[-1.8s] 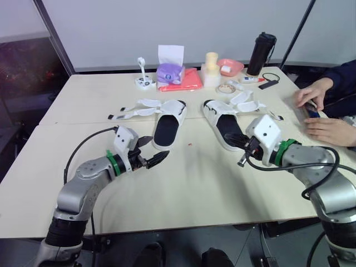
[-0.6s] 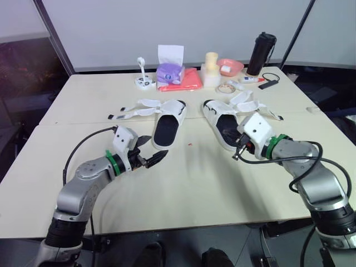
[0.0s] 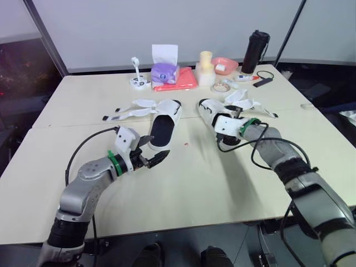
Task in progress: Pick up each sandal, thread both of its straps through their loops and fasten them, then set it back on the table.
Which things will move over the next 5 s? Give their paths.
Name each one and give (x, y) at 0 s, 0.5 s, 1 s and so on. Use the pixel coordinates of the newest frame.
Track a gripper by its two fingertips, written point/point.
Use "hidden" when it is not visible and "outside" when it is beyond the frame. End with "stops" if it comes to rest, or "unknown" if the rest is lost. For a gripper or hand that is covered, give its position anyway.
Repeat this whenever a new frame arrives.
white sandal with black insole: (220, 122) (218, 122) (215, 122) (212, 139) (211, 159) (211, 165) (207, 166) (211, 169) (212, 171) (209, 170) (206, 169)
left gripper: (154, 137)/(170, 150) (153, 136)/(170, 149) (153, 135)/(170, 149) (156, 136)/(172, 149) (159, 138)/(175, 151) (159, 139)/(175, 152) (159, 139)/(175, 153) (161, 136)/(177, 151) (162, 135)/(178, 149) stops
right gripper: (212, 117)/(225, 106) (210, 116)/(222, 105) (208, 117)/(218, 107) (208, 140)/(214, 126) (208, 158)/(212, 141) (201, 157)/(201, 140) (195, 157)/(193, 148) (198, 169)/(198, 164) (200, 176)/(201, 173) (196, 173)/(197, 170) (192, 169)/(194, 168)

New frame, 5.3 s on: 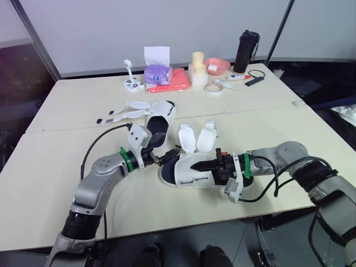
white sandal with black insole: (205, 169) (205, 170) (205, 172) (206, 172) (210, 173) (211, 173) (212, 173) stops
left gripper: (165, 134)/(180, 149) (165, 137)/(180, 152) (165, 139)/(180, 155) (165, 149)/(177, 170) (171, 176)/(172, 179) (184, 180)/(184, 183) (192, 179)/(192, 182) stops
right gripper: (190, 167)/(192, 166) (196, 169)/(195, 161) (202, 171)/(197, 155) (231, 178)/(226, 152) (231, 155)/(243, 131) (222, 153)/(236, 132) (212, 146)/(225, 133) (198, 137)/(204, 135) (188, 127)/(194, 127) (193, 122)/(199, 122) (199, 117)/(204, 118)

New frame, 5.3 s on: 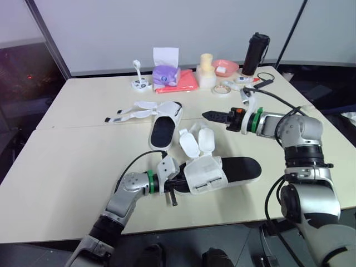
right gripper: (202, 115)/(207, 115) (186, 132)/(192, 132) (177, 115)/(181, 117) (181, 139)/(184, 136) (185, 162)/(186, 154) (193, 196)/(194, 190) (220, 235)/(214, 204) (229, 225)/(231, 201) (211, 217)/(217, 200) (212, 191)/(215, 185) (212, 173)/(214, 171)

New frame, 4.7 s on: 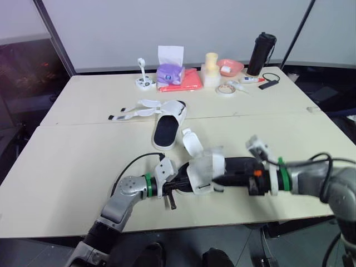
right gripper: (212, 180)/(214, 179) (212, 167)/(214, 166) (212, 169)/(214, 167) (211, 168)/(212, 166) (209, 167)/(211, 165) (209, 167)/(211, 166) (210, 171)/(211, 169) (211, 175)/(212, 173) (212, 181)/(214, 179) (216, 191)/(219, 184) (222, 201)/(227, 187)

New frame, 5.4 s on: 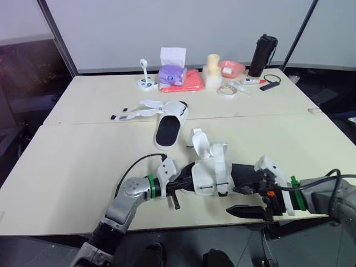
right gripper: (226, 210)/(233, 189) (209, 207)/(217, 186) (217, 215)/(220, 212) (221, 211)/(222, 207) (221, 202)/(222, 198) (212, 179)/(213, 176) (208, 166)/(212, 160) (207, 155)/(217, 142) (206, 150)/(210, 146) (209, 145)/(211, 143) (212, 141)/(214, 139)

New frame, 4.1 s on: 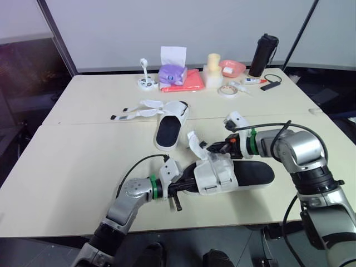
right gripper: (206, 149)/(209, 147) (209, 144)/(212, 142) (212, 140)/(215, 138) (216, 132)/(218, 130) (215, 137)/(216, 136) (215, 147)/(219, 143) (219, 153)/(232, 138) (211, 137)/(225, 126) (191, 152)/(203, 144) (177, 150)/(185, 145) (172, 138)/(177, 134)

